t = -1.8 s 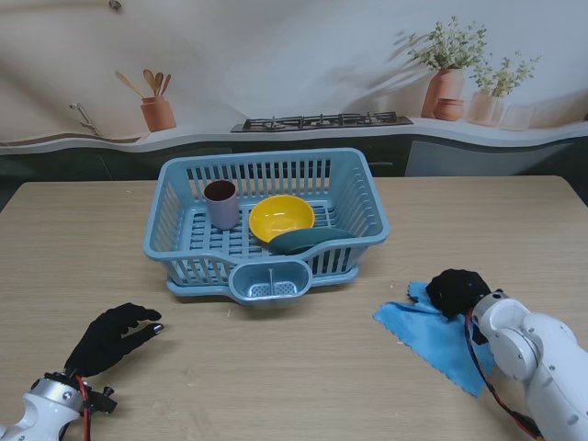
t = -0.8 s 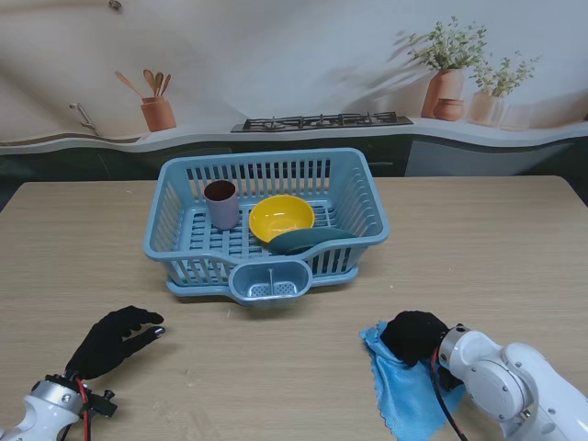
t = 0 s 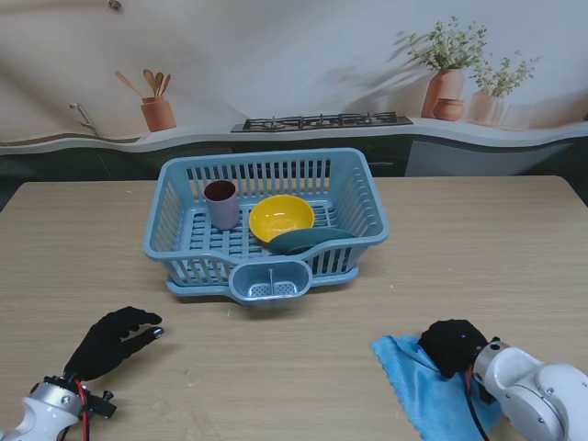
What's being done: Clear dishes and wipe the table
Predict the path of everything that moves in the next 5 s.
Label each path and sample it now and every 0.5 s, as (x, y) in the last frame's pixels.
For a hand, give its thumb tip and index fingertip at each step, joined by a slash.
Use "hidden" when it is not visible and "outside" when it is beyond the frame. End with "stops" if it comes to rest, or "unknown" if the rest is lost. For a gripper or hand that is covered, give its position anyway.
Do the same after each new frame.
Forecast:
blue cloth: (435, 386) (431, 387) (403, 383) (394, 385) (416, 385) (421, 380) (381, 379) (366, 380) (395, 378) (373, 379) (338, 382)
right robot hand: (445, 375)/(423, 348) (432, 373)/(409, 350) (392, 368)/(369, 348) (383, 368)/(361, 348) (408, 366)/(386, 345) (410, 361)/(388, 341) (365, 361)/(344, 343) (353, 361)/(333, 344) (392, 357)/(372, 340) (365, 359)/(345, 342) (323, 362)/(303, 347)

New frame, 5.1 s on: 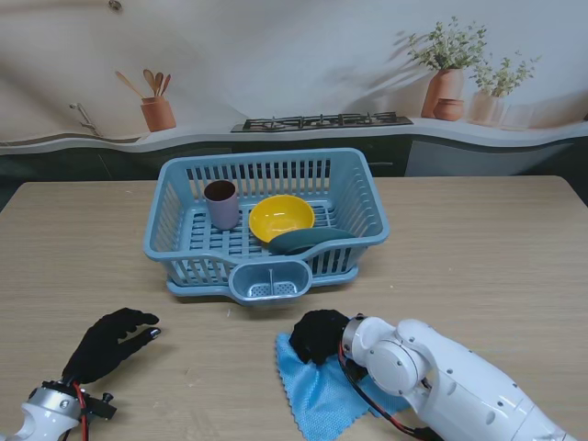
blue cloth: (331, 382) (357, 380) (375, 379) (338, 383) (296, 385) (278, 379) stops
left robot hand: (159, 331)/(158, 321) (160, 332)/(159, 321) (161, 333)/(160, 322) (161, 332)/(160, 322) (161, 332)/(160, 322) (161, 331)/(160, 321) (162, 331)/(161, 321) (163, 332)/(161, 322) (165, 334)/(164, 323) (171, 337)/(169, 328) (180, 345)/(176, 336)
right robot hand: (314, 363)/(295, 348) (351, 359)/(331, 343) (376, 356)/(356, 340) (335, 363)/(317, 351) (290, 368)/(272, 360) (275, 371)/(252, 355) (286, 375)/(265, 350) (309, 362)/(301, 345) (339, 347)/(335, 330) (367, 331)/(364, 314) (383, 323)/(381, 306)

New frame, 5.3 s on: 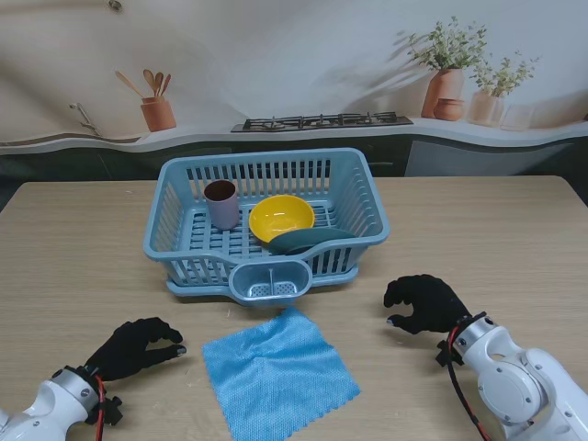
blue cloth: (277, 375) (277, 375) (277, 375) (277, 375) (278, 375) (283, 376) (281, 375) (267, 371) (255, 365) (258, 357) (252, 352)
left robot hand: (185, 350)/(181, 340) (194, 362)/(193, 348) (211, 367)/(213, 353) (231, 373)/(238, 356) (252, 377)/(261, 357) (267, 382)/(279, 359) (258, 380)/(270, 362) (244, 371)/(254, 358) (237, 365)/(245, 347) (244, 356)/(251, 340) (235, 355)/(242, 338)
right robot hand: (388, 321)/(386, 305) (392, 317)/(391, 302) (394, 316)/(393, 300) (395, 316)/(394, 301) (397, 316)/(395, 302) stops

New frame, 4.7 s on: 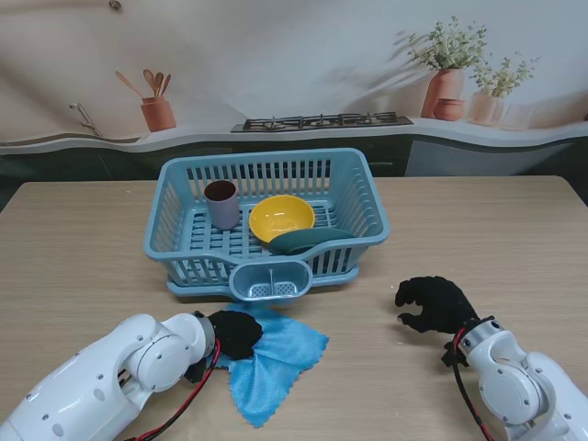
blue cloth: (265, 357) (241, 348) (217, 338) (243, 351) (247, 357) (212, 348) (226, 354) (258, 365) (237, 354) (200, 342) (204, 337)
left robot hand: (252, 355)/(257, 338) (222, 355)/(228, 338) (192, 356)/(200, 337) (229, 363)/(234, 345) (238, 365)/(239, 347) (197, 357)/(197, 341) (216, 361)/(218, 344) (251, 371)/(252, 352) (233, 362)/(233, 343) (186, 348)/(185, 329) (195, 342)/(196, 323)
right robot hand: (398, 319)/(397, 304) (397, 319)/(397, 305) (397, 319)/(397, 305) (398, 319)/(398, 305) (398, 319)/(398, 305) (398, 319)/(398, 305) (398, 319)/(398, 305) (400, 318)/(399, 305) (401, 318)/(400, 304) (401, 315)/(399, 300) (399, 308)/(397, 291)

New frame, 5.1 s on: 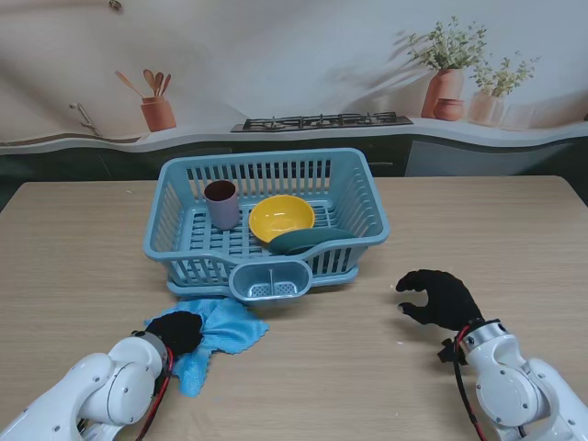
blue cloth: (207, 336) (198, 335) (189, 334) (181, 333) (205, 334) (195, 334) (162, 333) (141, 321) (141, 303) (138, 300) (129, 315)
left robot hand: (199, 341)/(200, 322) (188, 340)/(188, 322) (176, 338)/(177, 321) (166, 337)/(167, 320) (209, 345)/(210, 326) (189, 343)/(189, 325) (146, 342)/(145, 325) (124, 330)/(122, 313) (129, 308)/(126, 291) (128, 308)/(122, 295) (121, 333)/(116, 317)

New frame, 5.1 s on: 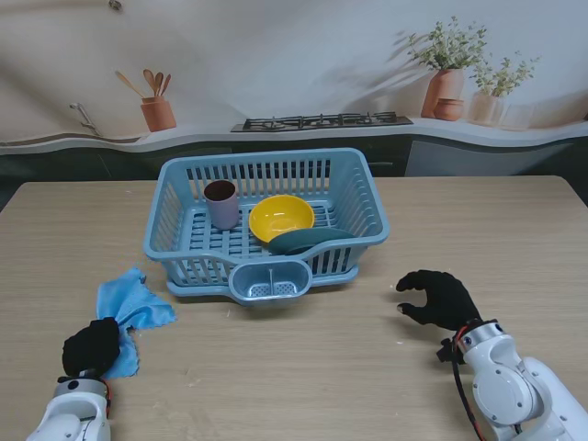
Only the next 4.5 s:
blue cloth: (127, 318) (128, 293) (129, 285) (120, 300) (118, 304) (119, 291) (119, 293) (111, 311) (117, 304) (130, 280)
left robot hand: (119, 338)/(115, 322) (113, 302)/(108, 285) (117, 293)/(112, 276) (110, 316)/(105, 299) (108, 322)/(103, 305) (105, 306)/(103, 289) (105, 309)/(104, 293) (104, 331)/(102, 315) (112, 322)/(110, 306) (123, 291)/(121, 276)

